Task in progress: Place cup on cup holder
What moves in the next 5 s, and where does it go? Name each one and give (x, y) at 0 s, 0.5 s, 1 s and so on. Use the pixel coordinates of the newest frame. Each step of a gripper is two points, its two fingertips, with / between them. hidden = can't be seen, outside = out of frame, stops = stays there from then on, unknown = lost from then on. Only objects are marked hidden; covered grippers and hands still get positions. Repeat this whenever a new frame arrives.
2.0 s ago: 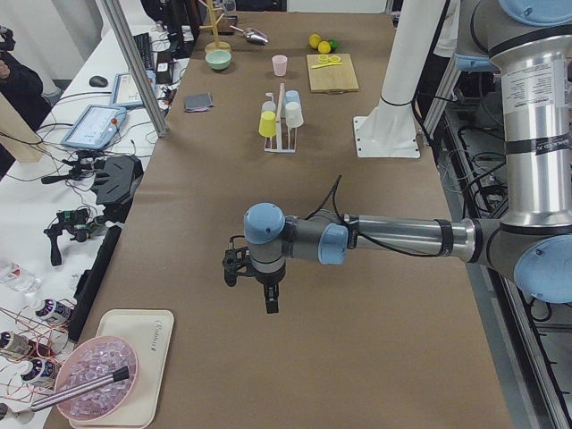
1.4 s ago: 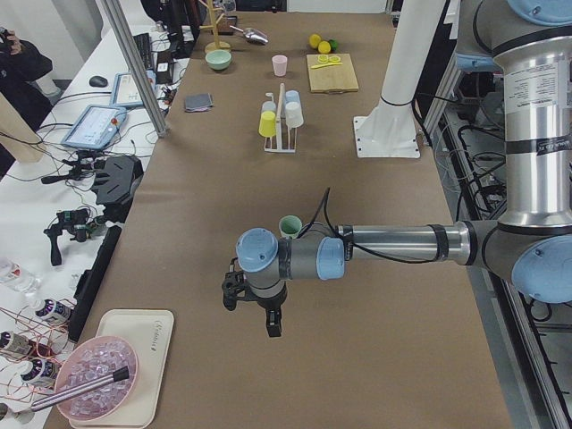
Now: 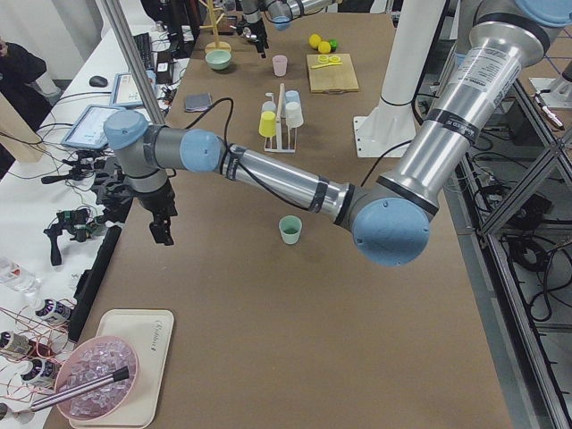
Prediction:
robot's left gripper: (171, 245)/(175, 218) (172, 240)/(175, 218) (207, 234)/(209, 216) (232, 223)/(233, 205) (257, 229)/(260, 210) (271, 234)/(274, 215) (282, 240)/(286, 221) (291, 246)/(294, 227) (299, 250)/(302, 232) (304, 248)/(306, 234) (303, 246)/(305, 232)
robot's right gripper: (264, 57)/(267, 48) (261, 65)/(263, 55) (262, 68)/(263, 59) (263, 67)/(264, 57) (266, 67)/(267, 57) (269, 70)/(269, 60) (273, 71)/(273, 61) (276, 71)/(276, 62) (280, 73)/(279, 64) (283, 74)/(283, 66) (281, 70)/(280, 63)

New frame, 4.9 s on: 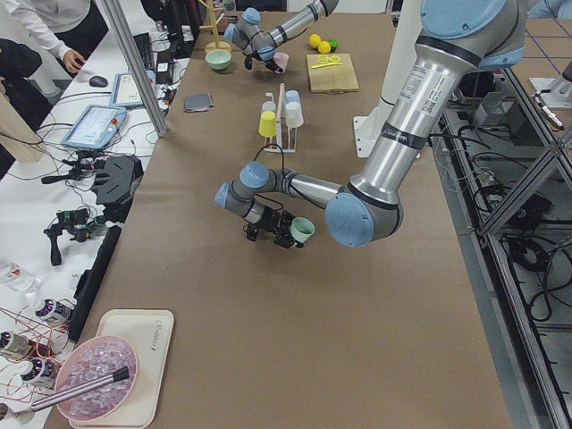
green cup: (301, 231) (285, 221) (268, 211) (237, 197) (205, 182) (176, 166) (173, 136) (203, 115) (233, 94) (263, 86) (281, 91)
pink cup: (280, 62) (271, 60) (263, 59) (257, 44) (252, 29) (247, 14) (248, 7) (248, 14) (248, 22) (249, 34) (251, 52)
robot's left gripper: (303, 246)/(305, 233) (289, 239)/(290, 225) (270, 227)/(269, 212) (233, 217)/(232, 201) (204, 207)/(204, 189) (177, 179)/(179, 161) (169, 147)/(175, 129) (183, 108)/(191, 91) (222, 91)/(232, 77) (254, 92)/(262, 79) (275, 97)/(284, 84)
robot's right gripper: (282, 71)/(282, 64) (273, 66)/(272, 60) (263, 67)/(261, 65) (258, 58)/(255, 61) (251, 39)/(246, 46) (250, 14)/(241, 23) (252, 3)/(242, 13) (252, 5)/(240, 13) (252, 12)/(239, 18) (256, 28)/(243, 32) (259, 46)/(245, 49)

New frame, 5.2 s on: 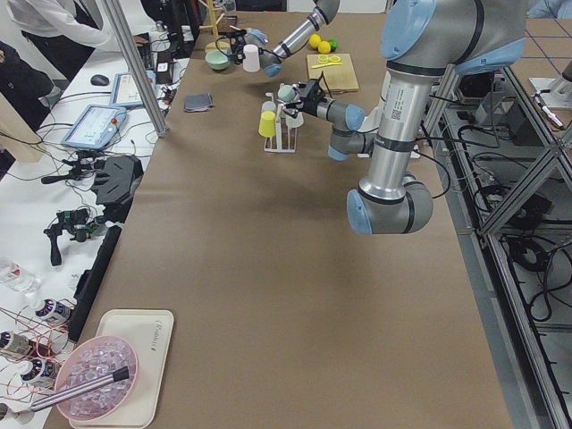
green cup: (287, 94) (287, 99) (287, 104) (286, 106) (286, 106) (286, 107) (288, 115) (290, 122) hidden hidden (291, 126)
pink cup: (251, 58) (252, 66) (254, 73) (262, 81) (267, 85) (267, 86) (268, 91) (269, 95) stops
robot's left gripper: (277, 100)/(286, 87) (279, 106)/(287, 94) (278, 109)/(286, 96) (277, 111)/(285, 98) (277, 111)/(284, 98) (277, 111)/(285, 99) (277, 111)/(284, 99) (274, 115)/(284, 98) (266, 111)/(277, 94) (226, 113)/(236, 98) (193, 145)/(203, 130)
robot's right gripper: (259, 52)/(245, 56) (258, 64)/(243, 67) (262, 68)/(248, 71) (272, 76)/(258, 80) (276, 80)/(262, 84) (276, 80)/(262, 85) (275, 78)/(257, 83) (267, 67)/(247, 75) (251, 47)/(241, 66) (241, 44)/(246, 66) (246, 69)/(257, 79)

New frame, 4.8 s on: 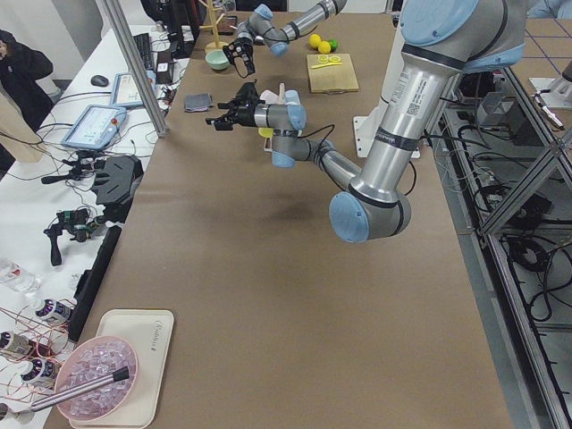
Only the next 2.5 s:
robot's left gripper: (205, 123)/(215, 109) (193, 173)/(204, 156) (217, 232)/(226, 210) (245, 285)/(253, 259) (260, 308)/(265, 281) (254, 306)/(259, 278)
robot's right gripper: (241, 58)/(250, 74) (257, 72)/(268, 77) (276, 59)/(279, 57) (288, 50)/(285, 46) (281, 39)/(277, 32) (275, 23)/(278, 15)

